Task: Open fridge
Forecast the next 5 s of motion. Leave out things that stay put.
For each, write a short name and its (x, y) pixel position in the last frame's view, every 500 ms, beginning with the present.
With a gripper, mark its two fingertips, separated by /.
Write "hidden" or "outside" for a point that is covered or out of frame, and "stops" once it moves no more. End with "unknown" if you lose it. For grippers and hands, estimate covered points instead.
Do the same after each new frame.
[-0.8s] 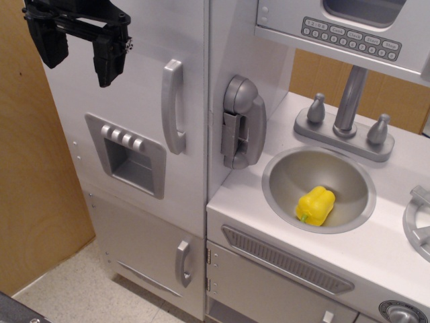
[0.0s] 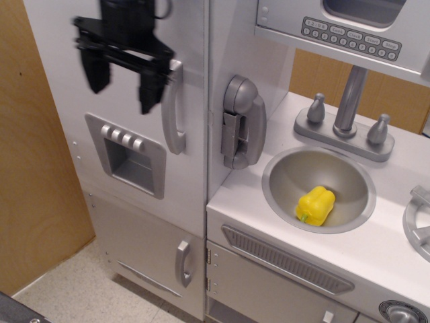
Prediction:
silver fridge door with ice dispenser: (129, 101) (129, 101) (129, 101) (129, 101) (129, 101) (117, 107) (105, 112) (100, 114) stops
black robot gripper: (97, 93)/(146, 113) (122, 101)/(169, 120) (147, 109)/(191, 128) (152, 107)/(183, 122) (155, 109)/(169, 115) (129, 123)/(146, 134) (97, 136)/(131, 163) (119, 153)/(161, 185) (175, 164)/(220, 193) (189, 138)/(237, 162) (157, 133)/(201, 159)

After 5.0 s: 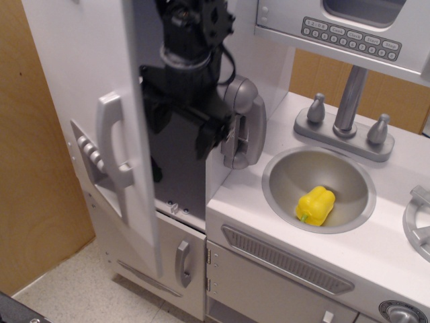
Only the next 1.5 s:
silver fridge door with ice dispenser: (97, 116) (69, 130) (28, 147) (23, 145)
black robot gripper: (157, 133)/(201, 159) (92, 147)/(135, 179) (7, 140)/(42, 172) (0, 100)/(34, 127)

